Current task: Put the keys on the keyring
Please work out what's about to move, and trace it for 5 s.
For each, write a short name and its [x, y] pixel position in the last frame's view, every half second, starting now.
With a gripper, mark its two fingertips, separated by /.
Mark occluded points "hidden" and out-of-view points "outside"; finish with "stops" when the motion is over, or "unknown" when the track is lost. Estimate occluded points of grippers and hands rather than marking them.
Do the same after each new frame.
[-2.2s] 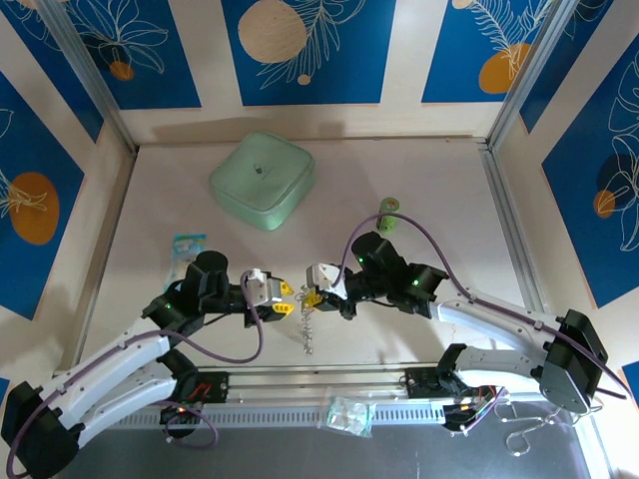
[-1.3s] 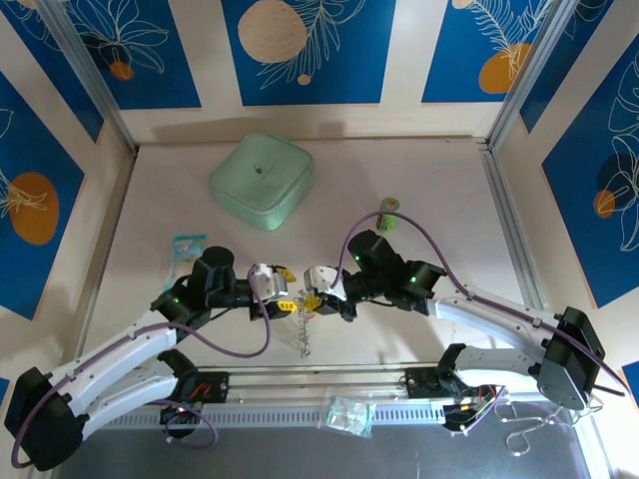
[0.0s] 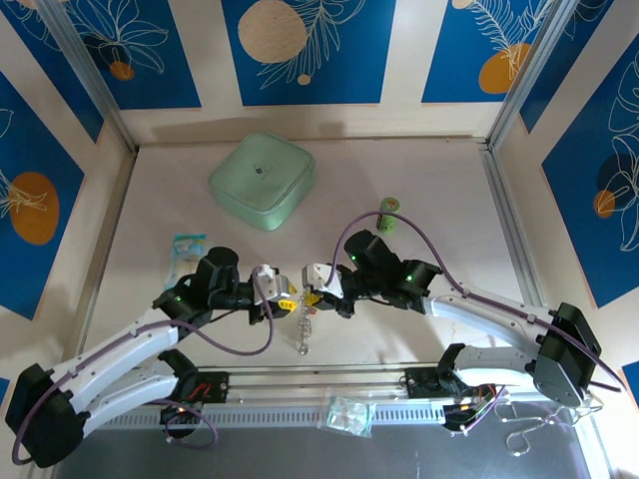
robot's right gripper: [308, 299]/[308, 299] [306, 299]/[306, 298] [314, 311]/[315, 296] [311, 308]/[312, 303] [310, 309]/[310, 308] [312, 308]/[313, 296] [307, 304]/[307, 295] [308, 302]/[308, 302] [304, 300]/[304, 300] [309, 304]/[309, 294] [305, 298]/[306, 295]

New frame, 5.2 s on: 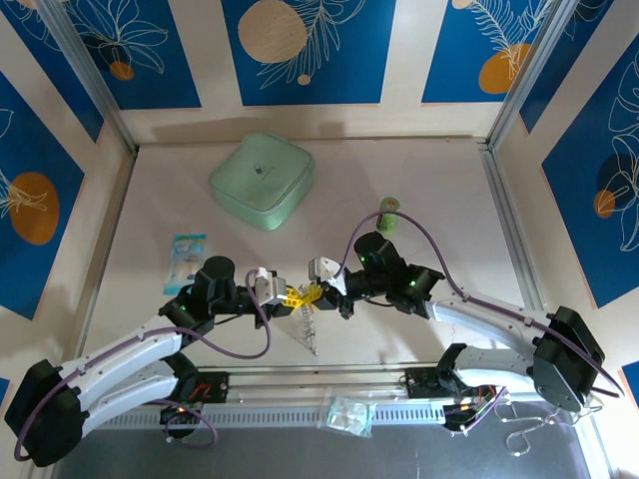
robot's right gripper: [306, 299]/[306, 298] [305, 301]/[305, 300] [312, 309]/[314, 296] [310, 306]/[312, 294] [314, 305]/[316, 292] [312, 291]/[320, 285] [306, 292]/[314, 289] [309, 295]/[311, 294] [311, 297]/[311, 297] [317, 295]/[323, 290] [311, 301]/[313, 289]

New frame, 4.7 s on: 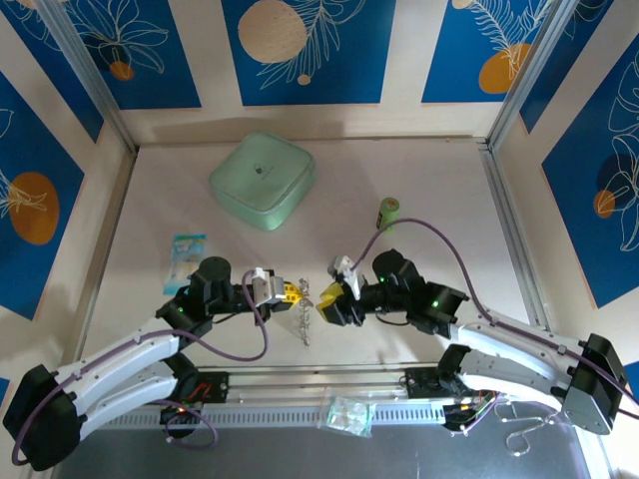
robot's right gripper: [318, 306]/[323, 296] [308, 299]/[310, 291] [307, 296]/[307, 296] [308, 296]/[308, 296] [306, 297]/[306, 297] [311, 299]/[312, 288] [313, 300]/[315, 289] [309, 296]/[310, 288] [309, 296]/[309, 296] stops

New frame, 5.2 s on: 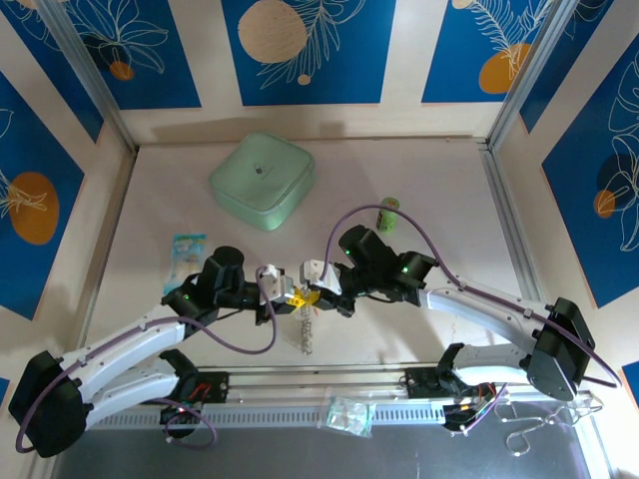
robot's right gripper: [310, 301]/[310, 300] [317, 301]/[318, 289] [316, 299]/[319, 289] [315, 300]/[316, 292] [314, 298]/[314, 297] [311, 300]/[311, 300] [311, 298]/[312, 290] [309, 297]/[309, 297] [311, 300]/[312, 293] [309, 298]/[309, 298] [311, 293]/[311, 293]

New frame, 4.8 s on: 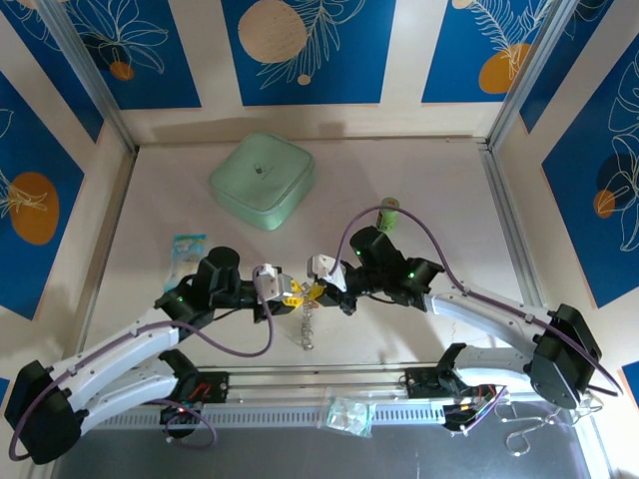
robot's right gripper: [311, 295]/[311, 295] [310, 294]/[310, 293] [314, 293]/[314, 283] [308, 296]/[308, 290] [308, 295]/[308, 295] [308, 296]/[308, 295] [310, 297]/[310, 288] [311, 297]/[312, 291] [310, 297]/[310, 296] [308, 298]/[308, 294] [318, 307]/[319, 295]

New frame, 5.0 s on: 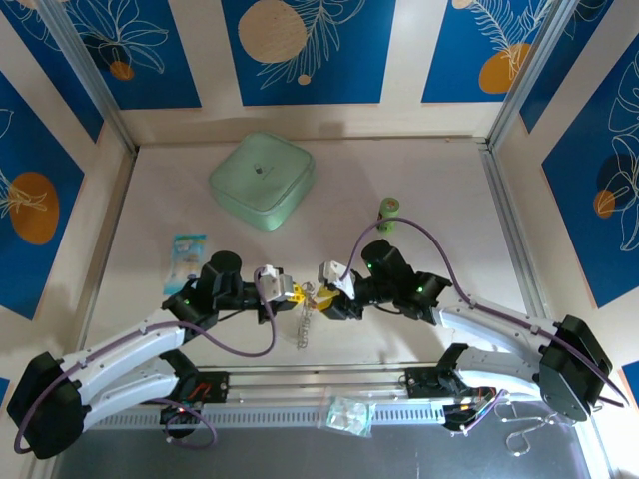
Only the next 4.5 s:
red-headed key: [312, 304] [310, 304] [310, 305] [312, 304] [313, 303] [311, 302] [311, 301] [314, 297] [317, 293] [317, 284]
robot's left gripper: [305, 296]/[305, 296] [305, 295]/[305, 295] [305, 295]/[305, 295] [305, 295]/[305, 295] [305, 295]/[305, 295] [306, 293]/[306, 293] [307, 291]/[307, 291] [307, 291]/[307, 291] [305, 294]/[305, 294] [303, 280]/[306, 297]
robot's right gripper: [318, 307]/[319, 295] [314, 304]/[315, 296] [311, 302]/[311, 300] [313, 298]/[313, 298] [314, 298]/[315, 297] [310, 306]/[311, 297] [311, 301]/[311, 301] [313, 296]/[313, 296] [316, 291]/[317, 290] [319, 286]/[319, 286]

